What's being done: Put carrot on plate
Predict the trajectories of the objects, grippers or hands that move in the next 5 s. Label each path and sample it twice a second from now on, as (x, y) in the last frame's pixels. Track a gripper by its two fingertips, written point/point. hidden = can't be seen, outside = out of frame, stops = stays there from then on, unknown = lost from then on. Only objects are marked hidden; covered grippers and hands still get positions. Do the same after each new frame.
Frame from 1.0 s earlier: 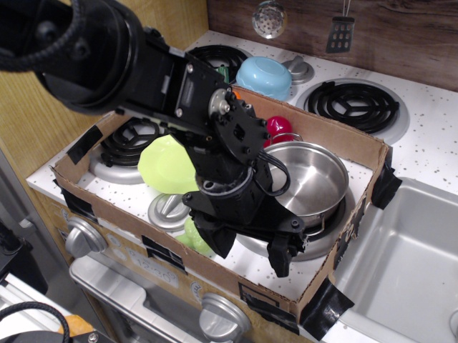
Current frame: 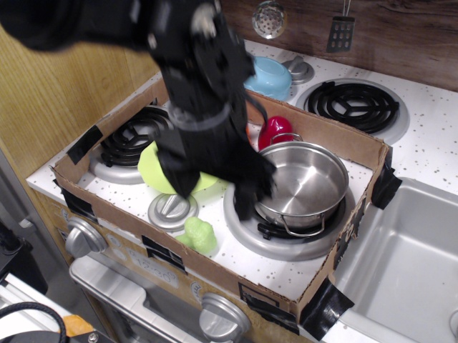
orange toy carrot: (234, 118) (234, 118) (234, 118) (234, 118) (234, 118) (239, 118) (243, 119) (229, 123) (205, 136) (183, 152) (170, 146)
black robot gripper: (184, 197)/(243, 218) (150, 126)/(203, 143) (152, 102)/(199, 113) (180, 97)/(222, 104) (203, 102)/(245, 104) (218, 114)/(260, 114) (227, 119)/(254, 121) (212, 120)/(240, 123) (188, 131)/(217, 135) (168, 148)/(197, 155) (158, 141)/(184, 150)

